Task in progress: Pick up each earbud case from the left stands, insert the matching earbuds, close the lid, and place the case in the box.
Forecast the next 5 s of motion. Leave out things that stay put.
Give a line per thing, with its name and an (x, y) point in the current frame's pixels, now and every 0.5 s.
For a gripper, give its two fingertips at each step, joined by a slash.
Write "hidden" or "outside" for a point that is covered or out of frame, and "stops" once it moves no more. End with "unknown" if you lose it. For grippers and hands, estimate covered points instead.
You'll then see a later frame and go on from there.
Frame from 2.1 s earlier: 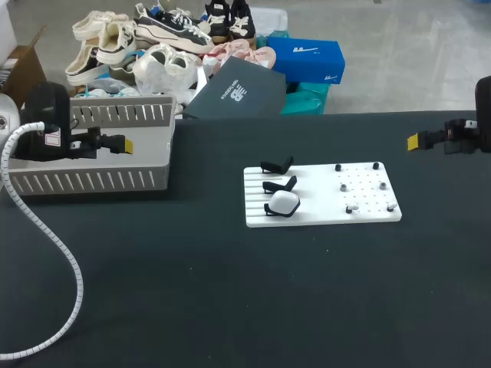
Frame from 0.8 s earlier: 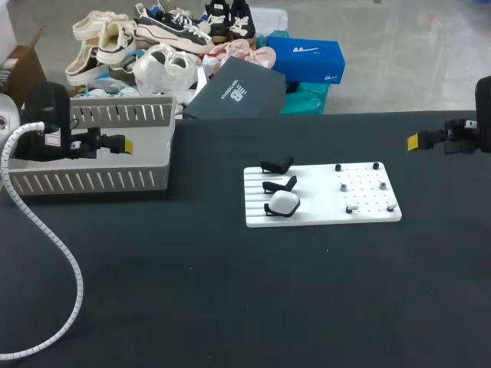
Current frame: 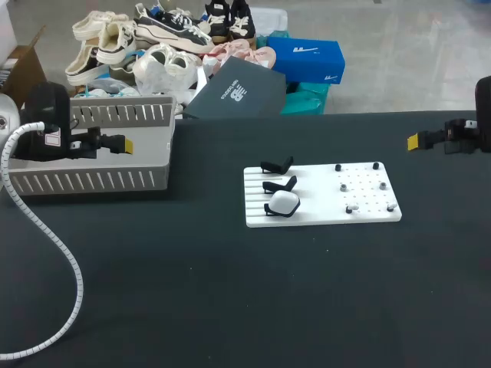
robot's left gripper: (96, 154)/(131, 149) (96, 154)/(131, 149) (105, 126)/(134, 134) (122, 107)/(134, 129) (170, 121)/(172, 156) (210, 147)/(211, 180) (232, 159)/(236, 183) (248, 177)/(252, 197) (253, 181)/(257, 199) (263, 189)/(266, 204) (268, 193)/(272, 209)

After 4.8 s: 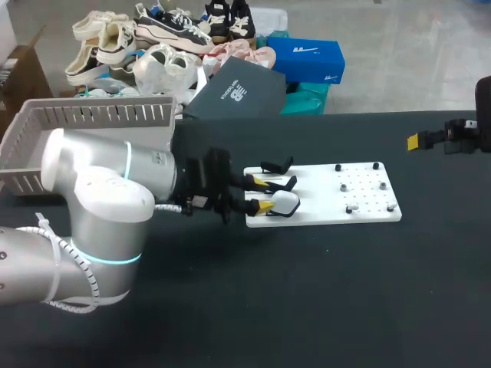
white earbud case: (284, 202) (284, 202) (284, 202) (284, 202) (284, 202) (284, 200) (282, 187) (285, 178) (292, 176) stops
robot's left gripper: (267, 190)/(271, 207) (272, 193)/(276, 209) (277, 193)/(279, 207) (278, 195)/(280, 209) (280, 197)/(281, 210) (281, 200)/(282, 209) (277, 181)/(278, 191) (283, 172)/(283, 184) (291, 171)/(291, 183) stops

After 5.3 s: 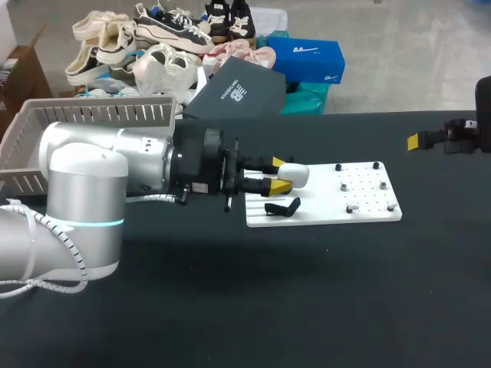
white earbud case: (293, 176) (308, 178) (323, 181) (334, 191) (333, 195) (330, 195) (328, 192) (328, 193) (328, 196) stops
robot's left gripper: (292, 172)/(291, 184) (307, 174)/(306, 186) (322, 177)/(321, 188) (334, 192)/(334, 202) (331, 194)/(332, 205) (327, 193)/(328, 203) (325, 188)/(326, 199) (325, 190)/(326, 200) (325, 194)/(326, 204) stops
robot's right gripper: (412, 146)/(445, 149) (412, 146)/(445, 149) (412, 146)/(445, 149) (412, 146)/(445, 149) (409, 151)/(442, 151) (401, 175)/(432, 164) (390, 206)/(419, 188) (374, 222)/(402, 201) (360, 221)/(390, 203) (355, 219)/(386, 203) (350, 217)/(381, 201)

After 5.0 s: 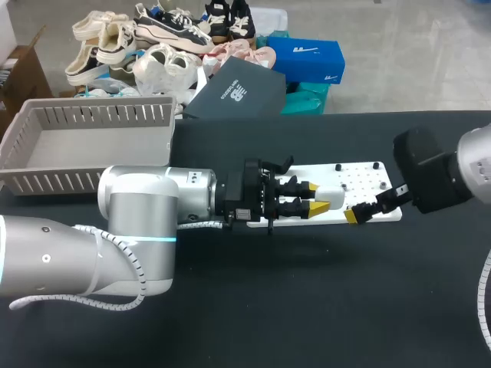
robot's right gripper: (350, 217)/(381, 201) (347, 217)/(378, 201) (340, 214)/(371, 198) (337, 210)/(370, 196) (338, 206)/(371, 193) (338, 205)/(371, 192) (337, 203)/(371, 191) (337, 202)/(371, 190) (335, 196)/(370, 183) (334, 185)/(368, 171) (364, 177)/(399, 163)

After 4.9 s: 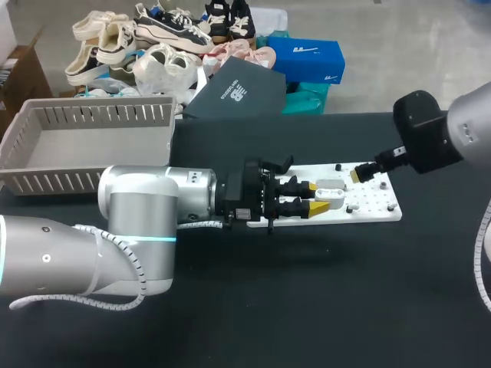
white earbud case: (330, 195) (329, 195) (320, 197) (314, 198) stops
robot's left gripper: (327, 195)/(328, 205) (327, 195)/(328, 205) (318, 198)/(318, 208) (311, 199)/(312, 209) stops
robot's right gripper: (355, 177)/(389, 163) (389, 191)/(423, 174) (392, 203)/(425, 182) (389, 208)/(421, 186) (391, 205)/(405, 194) (387, 209)/(405, 195) (387, 209)/(403, 196) (391, 208)/(403, 198) stops

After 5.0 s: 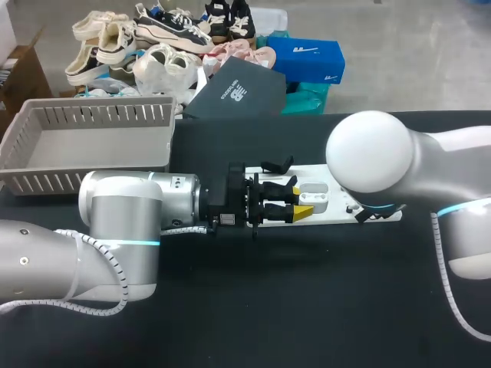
robot's right gripper: (392, 209)/(402, 201) (393, 207)/(399, 203) (394, 199)/(400, 195) (393, 184)/(400, 179) (380, 191)/(387, 185) (355, 194)/(362, 188) (332, 195)/(338, 189) (332, 190)/(339, 184) (333, 189)/(341, 186) (336, 196)/(345, 194) (335, 196)/(344, 194)

